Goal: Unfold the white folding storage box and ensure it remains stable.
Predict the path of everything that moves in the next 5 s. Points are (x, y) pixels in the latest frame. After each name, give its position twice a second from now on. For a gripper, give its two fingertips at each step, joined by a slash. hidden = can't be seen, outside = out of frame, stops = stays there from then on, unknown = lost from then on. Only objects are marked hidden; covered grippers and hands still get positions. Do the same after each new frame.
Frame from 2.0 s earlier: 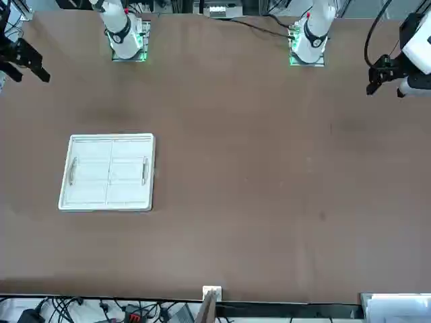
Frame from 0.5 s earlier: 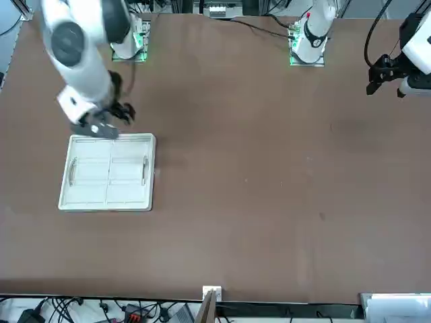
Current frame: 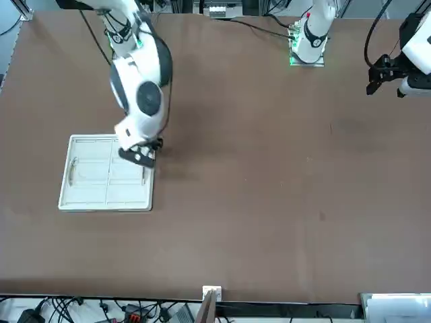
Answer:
left gripper: (160, 148)/(151, 149) (155, 168)/(147, 166) (150, 171)/(142, 168) (151, 170)/(143, 167) (150, 170)/(143, 167) (150, 170)/(143, 167) (150, 170)/(143, 167) (149, 170)/(144, 168) (147, 170)/(144, 169) (145, 169)/(142, 168) (142, 169)/(139, 167)

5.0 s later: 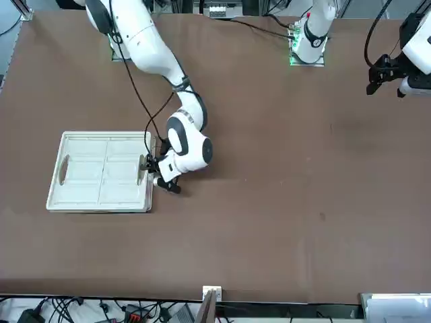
white folding storage box: (102, 172) (100, 173) (98, 173) (96, 168) (95, 164) (95, 163) stops
left gripper: (142, 169)/(139, 167) (139, 169)/(137, 167) (137, 169)/(134, 167) (136, 163)/(134, 161) (135, 159)/(133, 157) (134, 157)/(132, 155) stops

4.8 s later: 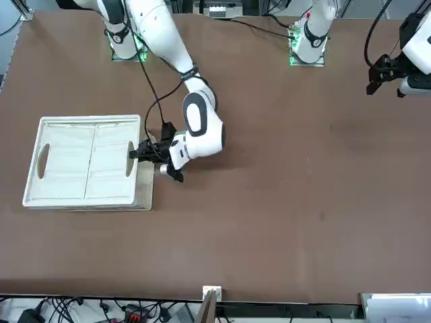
left gripper: (131, 156)/(129, 153) (131, 156)/(129, 153) (131, 154)/(129, 151) (127, 149)/(125, 146) (119, 146)/(117, 143) (113, 151)/(110, 148) (110, 166)/(109, 162) (123, 162)/(123, 159) (133, 160)/(133, 157) (134, 161)/(134, 158) (127, 160)/(127, 157)

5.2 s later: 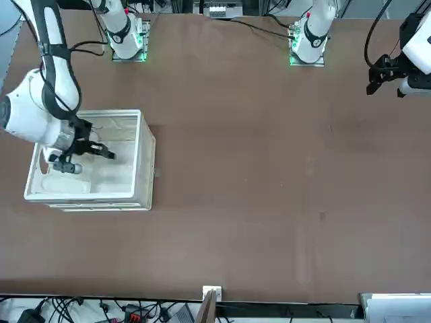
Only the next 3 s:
left gripper: (114, 157)/(114, 155) (88, 148)/(88, 145) (73, 148)/(73, 145) (66, 149)/(66, 146) (59, 144)/(59, 141) (52, 134)/(53, 130) (48, 129)/(50, 124)

